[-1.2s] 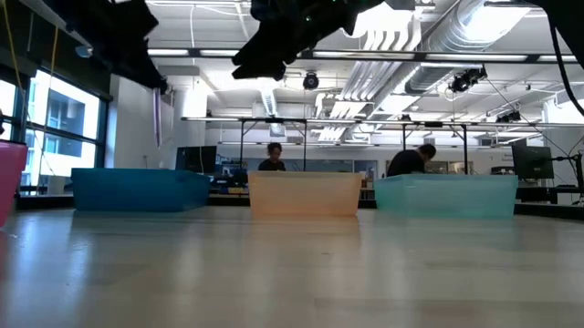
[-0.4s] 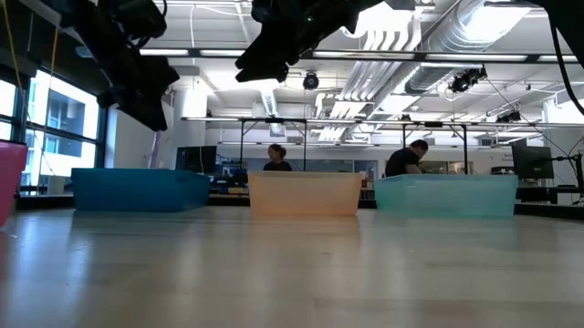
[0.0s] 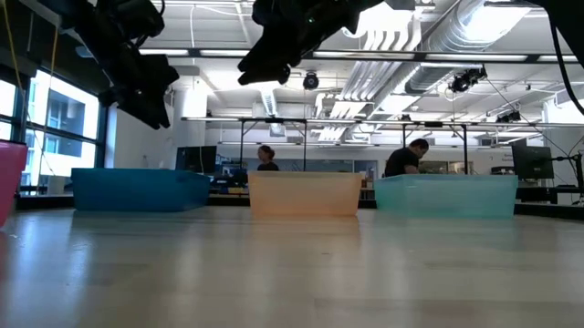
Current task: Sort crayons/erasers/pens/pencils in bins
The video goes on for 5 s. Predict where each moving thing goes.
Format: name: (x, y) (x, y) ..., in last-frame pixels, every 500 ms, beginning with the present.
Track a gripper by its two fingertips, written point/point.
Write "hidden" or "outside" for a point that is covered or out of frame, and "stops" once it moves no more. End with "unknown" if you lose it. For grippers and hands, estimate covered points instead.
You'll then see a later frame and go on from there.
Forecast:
robot's left gripper: (157, 125)/(165, 124) (165, 83)/(170, 76) (167, 91)/(167, 81) (163, 101)/(159, 91) (160, 99)/(153, 91) (161, 81)/(154, 74) (161, 85)/(154, 77) (160, 104)/(155, 97) (161, 100)/(156, 94) (164, 62)/(159, 53) (162, 56)/(157, 47)
robot's right gripper: (240, 68)/(240, 81) (246, 62)/(244, 75) (288, 2)/(283, 17) (313, 17)/(306, 31) (360, 39)/(356, 53) (424, 37)/(414, 55) (446, 65)/(436, 83) (452, 73)/(441, 90) (450, 86)/(440, 102) stops

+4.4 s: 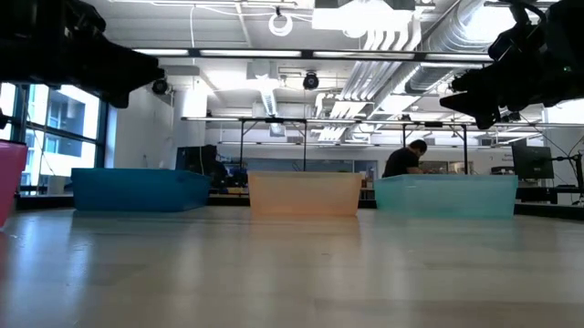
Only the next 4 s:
robot's left gripper: (164, 74)/(159, 65) (164, 64)/(158, 56) (155, 51)/(151, 42) (157, 77)/(153, 70) stops
robot's right gripper: (450, 88)/(440, 104) (450, 88)/(440, 104) (452, 98)/(442, 114) stops

